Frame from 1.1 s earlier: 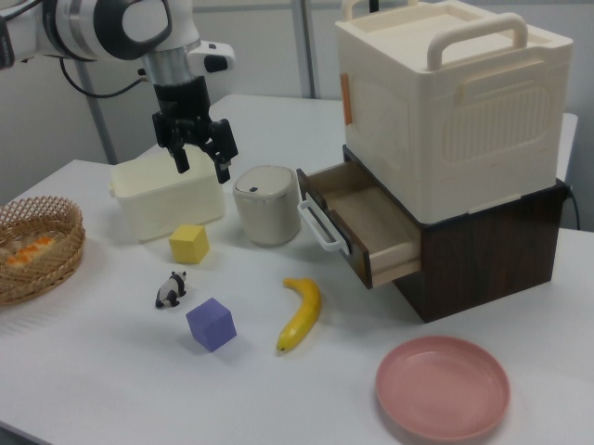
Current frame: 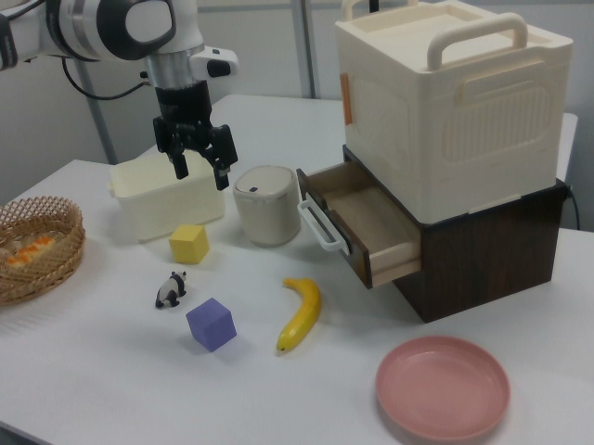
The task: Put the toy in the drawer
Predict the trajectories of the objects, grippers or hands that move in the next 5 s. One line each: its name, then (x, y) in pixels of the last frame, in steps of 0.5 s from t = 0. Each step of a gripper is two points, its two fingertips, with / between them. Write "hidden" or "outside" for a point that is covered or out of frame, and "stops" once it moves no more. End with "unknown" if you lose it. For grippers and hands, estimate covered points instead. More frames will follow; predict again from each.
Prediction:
black and white toy panda: (171, 289) (171, 289) (171, 289) (171, 289) (171, 289) (171, 289) (174, 282) (179, 267) (185, 252) (234, 226) (312, 201)
gripper: (223, 188)/(186, 179) (218, 191)/(180, 182) (229, 186)/(192, 176) (237, 188)/(201, 178) (227, 200)/(190, 191) (201, 243)/(166, 238) (186, 282)/(155, 279) (182, 293)/(160, 292) (183, 284)/(168, 283) (243, 217)/(227, 216) (338, 202)/(322, 199)

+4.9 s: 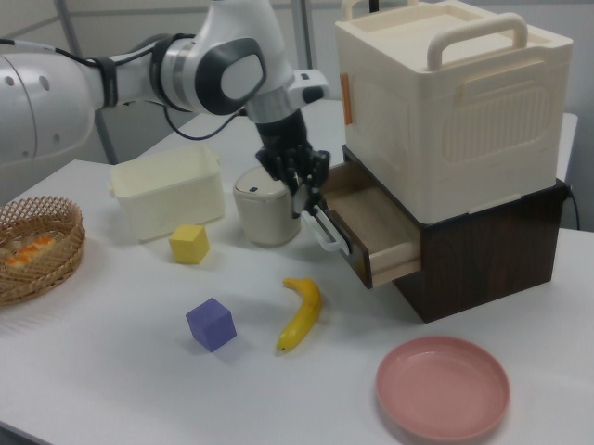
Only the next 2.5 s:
black and white toy panda: (305, 198) (328, 206) (350, 214) (361, 218) stops
gripper: (317, 201)/(300, 199) (360, 197)/(346, 192) (369, 214)/(355, 208) (371, 217)/(349, 207) (325, 195)/(301, 186) (239, 185)/(204, 177)

